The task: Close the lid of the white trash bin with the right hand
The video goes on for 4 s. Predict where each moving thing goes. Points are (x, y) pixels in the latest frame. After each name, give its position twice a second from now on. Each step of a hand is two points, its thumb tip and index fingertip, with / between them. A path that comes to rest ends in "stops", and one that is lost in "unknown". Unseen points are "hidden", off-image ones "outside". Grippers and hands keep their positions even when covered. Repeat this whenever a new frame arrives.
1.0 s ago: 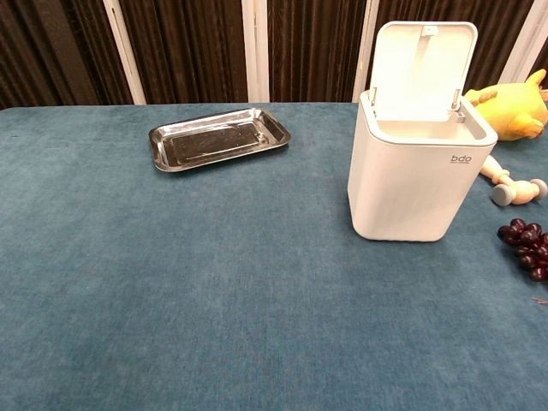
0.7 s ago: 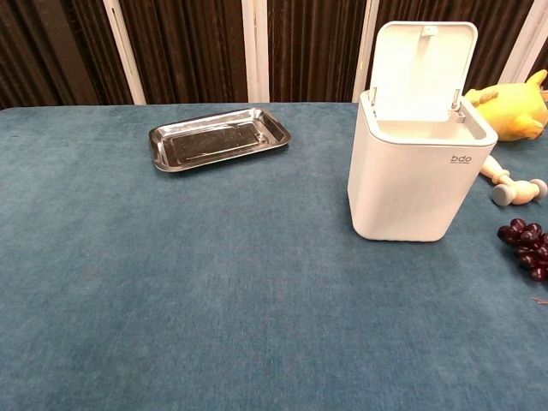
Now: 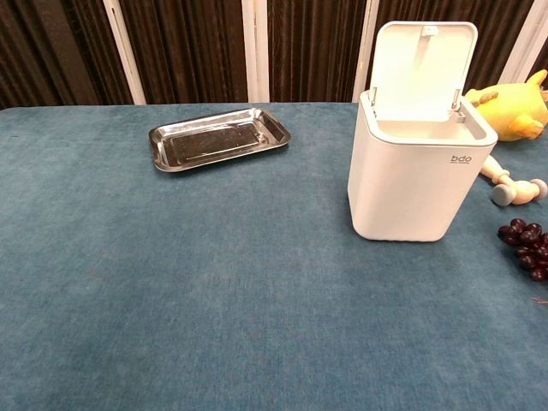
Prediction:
white trash bin with hinged lid: (417, 150) (417, 150) (417, 150) (418, 152) (417, 158) (420, 166) stops
right robot hand: outside (514, 35)/(502, 0) (467, 54)/(448, 9) (471, 70)/(450, 33) (475, 100)/(447, 69) (480, 148)/(439, 113) (482, 164)/(443, 123) (479, 176)/(440, 129) (507, 95)/(464, 46)

